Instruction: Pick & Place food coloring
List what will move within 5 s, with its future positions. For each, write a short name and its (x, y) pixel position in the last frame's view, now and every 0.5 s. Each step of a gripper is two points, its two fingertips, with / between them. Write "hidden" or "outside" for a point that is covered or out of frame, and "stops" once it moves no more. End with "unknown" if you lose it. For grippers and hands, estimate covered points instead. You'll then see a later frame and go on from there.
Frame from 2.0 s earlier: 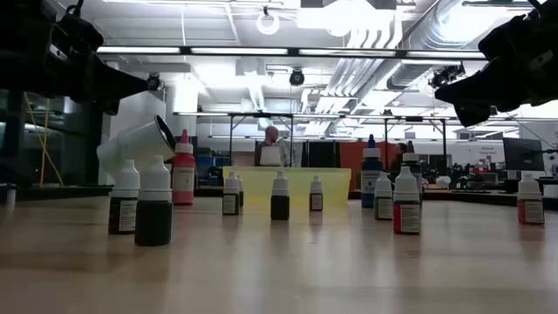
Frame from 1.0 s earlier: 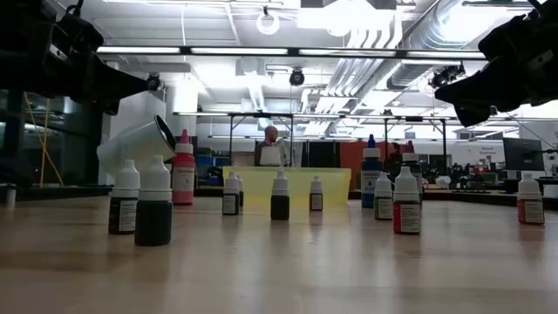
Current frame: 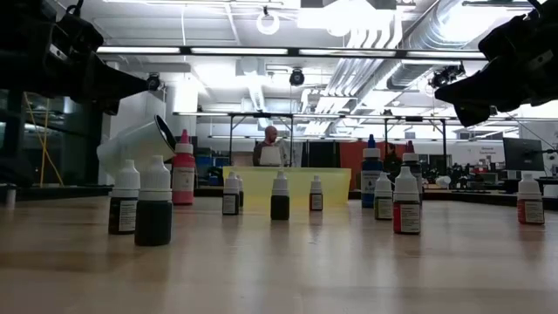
robot's left gripper: (147, 89)/(147, 89) (147, 89)/(147, 89) (147, 89)/(147, 89) (147, 89)/(147, 89) (148, 87)/(148, 87) (143, 21)/(143, 21) outside outside outside outside outside

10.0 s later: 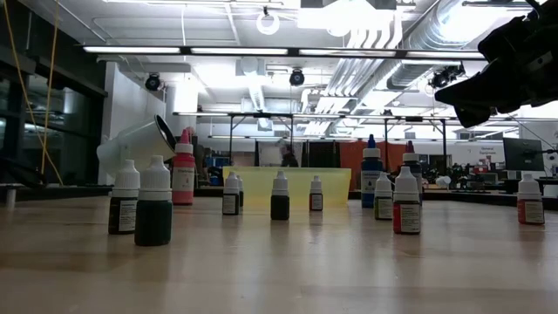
large dark food coloring bottle: hidden hidden hidden hidden (183, 21) (250, 72) (250, 108) (247, 148) (249, 169) (250, 173) (250, 174)
robot's left gripper: outside outside outside outside outside (247, 67)/(248, 62) (248, 93)/(250, 91) (243, 137)/(247, 136) (247, 157)/(251, 157) (244, 160)/(247, 160) (242, 164)/(249, 164)

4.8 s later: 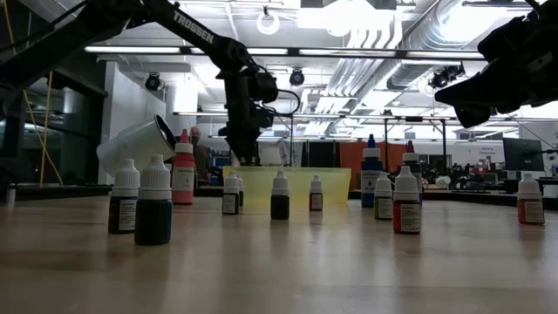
large pink food coloring bottle: (183, 170) (183, 170) (183, 170) (183, 170) (183, 170) (183, 170) (183, 170) (183, 170) (182, 170) (193, 138) (210, 117)
robot's left gripper: (243, 164)/(248, 164) (243, 159)/(250, 159) (241, 115)/(247, 112) (242, 92)/(252, 85) (191, 107)/(200, 103) (180, 127)/(188, 123) (180, 148)/(189, 146) (182, 153)/(188, 150) (183, 155)/(187, 154) (191, 124)/(193, 122) (204, 97)/(207, 94)

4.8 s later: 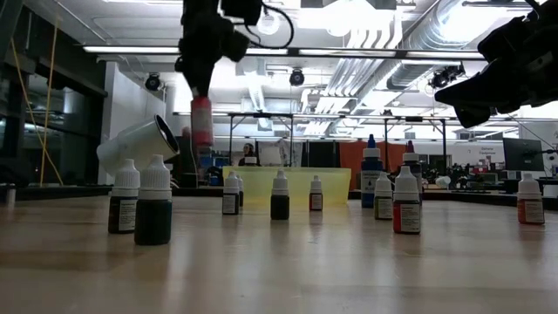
large pink food coloring bottle: (201, 114) (224, 121) (246, 127) (254, 140) (252, 156) (250, 169) (250, 174) stops
robot's left gripper: (201, 100)/(204, 96) (233, 97)/(235, 95) (258, 115)/(261, 113) (245, 129)/(250, 128) (245, 150)/(250, 150) (246, 159)/(251, 159) (245, 163)/(251, 163) (242, 160)/(250, 161) (240, 135)/(247, 134) (249, 113)/(255, 107) (238, 128)/(240, 124)

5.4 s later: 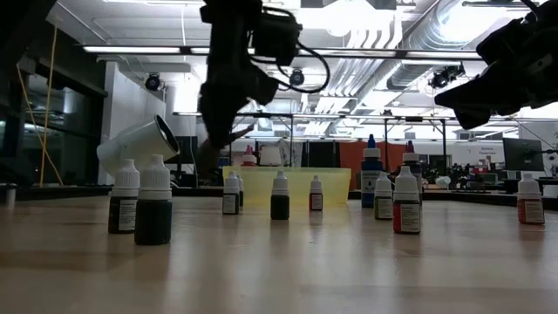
small dark bottle with white cap: (238, 193) (238, 193) (238, 193) (238, 193) (242, 184) (250, 162) (255, 150) (253, 159) hidden hidden hidden
robot's left gripper: (219, 151)/(223, 150) (231, 175)/(239, 175) (237, 186)/(244, 187) (238, 186)/(242, 187) (238, 189)/(240, 190) (244, 169)/(245, 169) (259, 144)/(261, 144) (250, 152)/(253, 152) (242, 175)/(245, 175) (242, 185)/(250, 186) (239, 183)/(253, 184)

